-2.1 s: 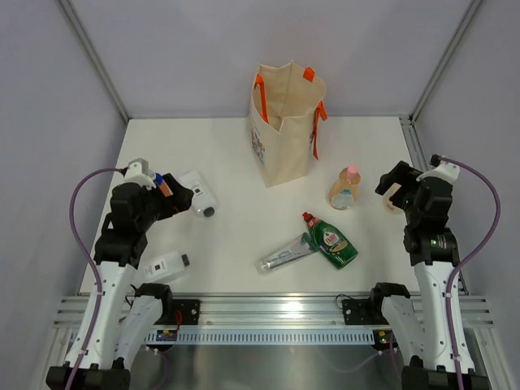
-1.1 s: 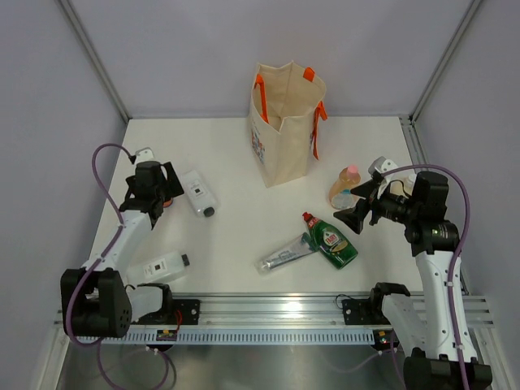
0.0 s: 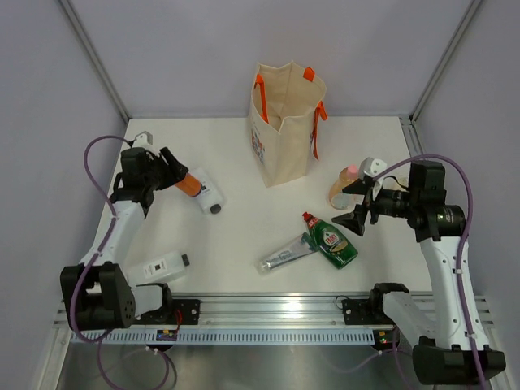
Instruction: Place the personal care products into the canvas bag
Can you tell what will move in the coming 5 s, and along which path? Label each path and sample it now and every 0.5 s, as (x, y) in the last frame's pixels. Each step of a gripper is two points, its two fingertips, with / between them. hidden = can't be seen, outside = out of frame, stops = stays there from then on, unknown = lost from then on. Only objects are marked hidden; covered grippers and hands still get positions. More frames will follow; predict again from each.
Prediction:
orange and blue spray bottle: (180, 178) (231, 186) (265, 200) (267, 200) (271, 198) (289, 143) (298, 77) (279, 116) hidden hidden hidden
robot's left gripper: (172, 175)/(186, 169) (243, 186)/(252, 180) (263, 190)/(270, 182) (264, 192)/(269, 184) (262, 186)/(270, 173) (213, 165)/(231, 156) (187, 194)/(211, 188) (192, 202)/(215, 192) (190, 204)/(213, 190) (190, 192)/(214, 180) (192, 201)/(214, 191)
robot's right gripper: (332, 219)/(342, 191) (269, 208)/(283, 183) (263, 213)/(275, 189) (261, 212)/(270, 195) (270, 209)/(276, 195) (289, 177)/(298, 163) (285, 60)/(302, 57) (278, 132)/(290, 125) (274, 129)/(292, 116) (308, 159)/(324, 131) (306, 211)/(316, 188)

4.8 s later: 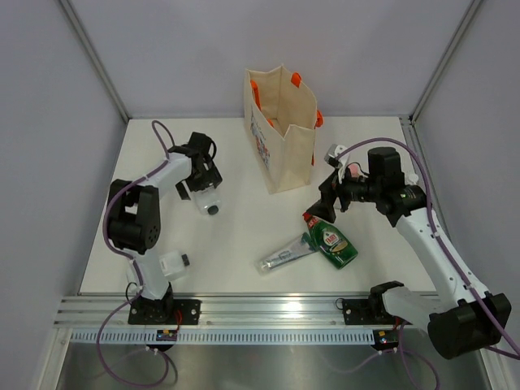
white bottle with black cap: (204, 193) (203, 193) (242, 203) (256, 206) (258, 206) (268, 175) (281, 113) (292, 99) hidden (282, 146) (282, 146)
robot's left gripper: (189, 198)/(213, 187) (195, 201)/(214, 193) (237, 209)/(253, 209) (253, 209)/(267, 215) (254, 207)/(268, 213) (253, 186)/(270, 198) (215, 179)/(239, 187) (193, 214)/(215, 208) (183, 238)/(203, 218) (177, 256)/(198, 232) (179, 268)/(184, 239)
robot's right gripper: (307, 210)/(318, 188) (306, 213)/(314, 189) (291, 199)/(303, 185) (260, 180)/(281, 184) (253, 186)/(265, 188) (258, 171)/(267, 171) (277, 95)/(285, 94) (290, 73)/(301, 71) (275, 134)/(289, 126) (294, 115)/(310, 94) (301, 204)/(305, 184)

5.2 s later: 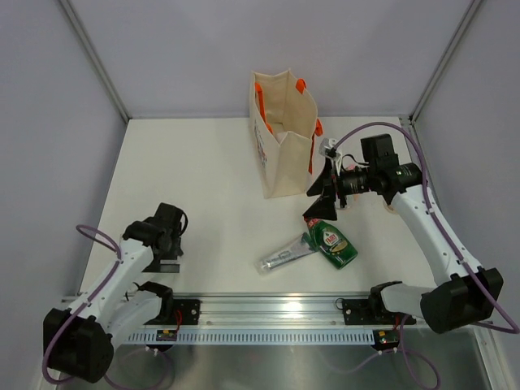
white bottle with black cap: (158, 266) (154, 262) (154, 262) (154, 262) (154, 262) (146, 257) (145, 238) (166, 215) (191, 198) (210, 193) (232, 180)
robot's left gripper: (176, 264)/(177, 235) (166, 256)/(166, 228) (153, 237)/(166, 213) (165, 259)/(175, 231) (172, 258)/(165, 232) (164, 262)/(155, 239) (159, 251)/(157, 229) (180, 222)/(193, 204) (190, 207)/(208, 196) (207, 209)/(224, 199) (222, 196)/(238, 188)
robot's right gripper: (304, 215)/(307, 194) (303, 216)/(305, 195) (305, 217)/(306, 196) (306, 218)/(306, 197) (307, 219)/(306, 198) (308, 220)/(307, 200) (307, 220)/(307, 201) (307, 221)/(307, 201) stops

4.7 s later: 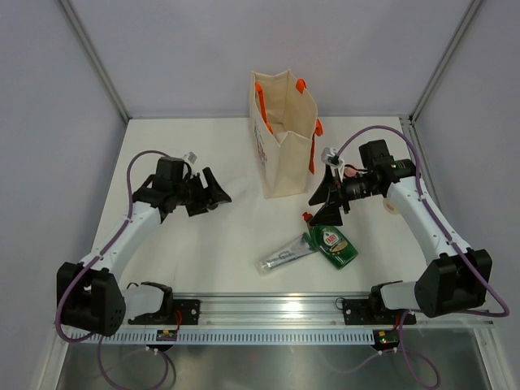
white bottle with black cap: (217, 191) (242, 173) (262, 131) (287, 92) (272, 108) hidden hidden hidden hidden hidden hidden
peach bottle with pink cap: (344, 188) (344, 188) (344, 188) (344, 188) (344, 188) (344, 188) (344, 188) (344, 188) (343, 189) (338, 175) (308, 107)
robot's left gripper: (213, 207)/(230, 199) (226, 189)/(242, 182) (242, 149)/(257, 142) (271, 107)/(287, 96) (257, 124)/(277, 109) (258, 107)/(279, 93) (201, 148)/(229, 150) (188, 197)/(214, 198) (195, 206)/(219, 205) (201, 208)/(223, 208) (203, 209)/(225, 210)
robot's right gripper: (310, 222)/(309, 203) (312, 222)/(311, 203) (313, 221)/(313, 201) (314, 219)/(315, 200) (315, 218)/(315, 199) (318, 216)/(320, 195) (339, 194)/(355, 174) (347, 187)/(359, 168) (337, 191)/(340, 178) (338, 183)/(344, 171) (297, 106)/(305, 93)

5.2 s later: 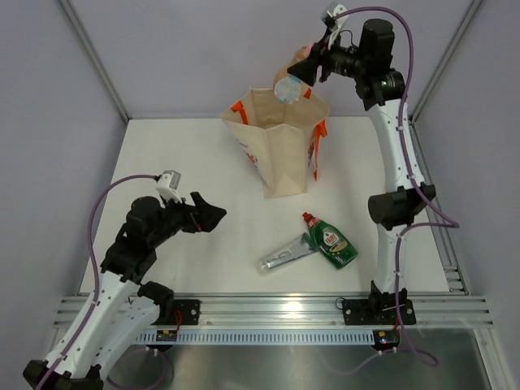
peach bottle with pink cap: (294, 76) (302, 126) hidden hidden hidden hidden hidden hidden hidden hidden hidden
silver tube: (286, 254) (286, 254) (286, 254) (286, 254) (285, 248) (279, 211) (261, 128) (269, 88) (283, 93) hidden hidden
robot's left gripper: (203, 209)/(225, 210) (208, 210)/(230, 211) (234, 215)/(255, 223) (266, 241)/(284, 262) (272, 247)/(282, 260) (265, 246)/(270, 251) (253, 147)/(260, 149) (271, 95)/(277, 95) (270, 106)/(287, 108) (239, 95)/(266, 103) (196, 180)/(223, 187)
robot's right gripper: (288, 70)/(297, 57) (283, 129)/(291, 123) (283, 122)/(299, 111) (324, 159)/(341, 136) (332, 199)/(348, 181) (337, 199)/(352, 182) (338, 198)/(354, 181) (338, 199)/(353, 181) (338, 199)/(352, 182) (331, 211)/(349, 193) (323, 239)/(341, 221)

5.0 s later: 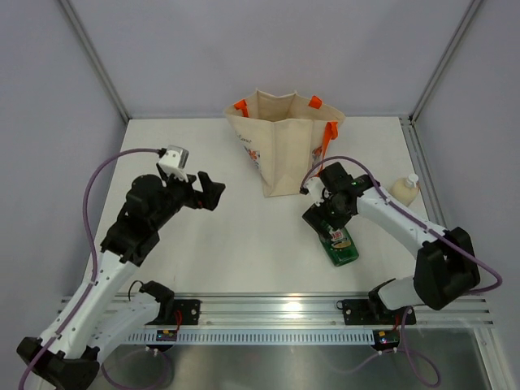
green dish soap bottle: (336, 237) (336, 236) (341, 232) (343, 232) (343, 231) (344, 231) (342, 232) (324, 171) (297, 91) (295, 110) (323, 126)
robot's left gripper: (196, 176)/(224, 184) (200, 195)/(225, 199) (201, 195)/(226, 199) (203, 195)/(227, 200) (204, 196)/(228, 201) (204, 198)/(228, 202) (203, 199)/(227, 203) (202, 200)/(226, 204) (204, 202)/(227, 204) (208, 200)/(232, 203) (208, 199)/(232, 203)
robot's right gripper: (323, 239)/(341, 220) (323, 241)/(342, 224) (328, 238)/(348, 221) (324, 228)/(345, 212) (320, 219)/(343, 207) (318, 225)/(339, 213) (327, 224)/(336, 218) (309, 158)/(319, 149) (287, 65)/(300, 58) (284, 94)/(295, 88) (289, 102)/(309, 87)

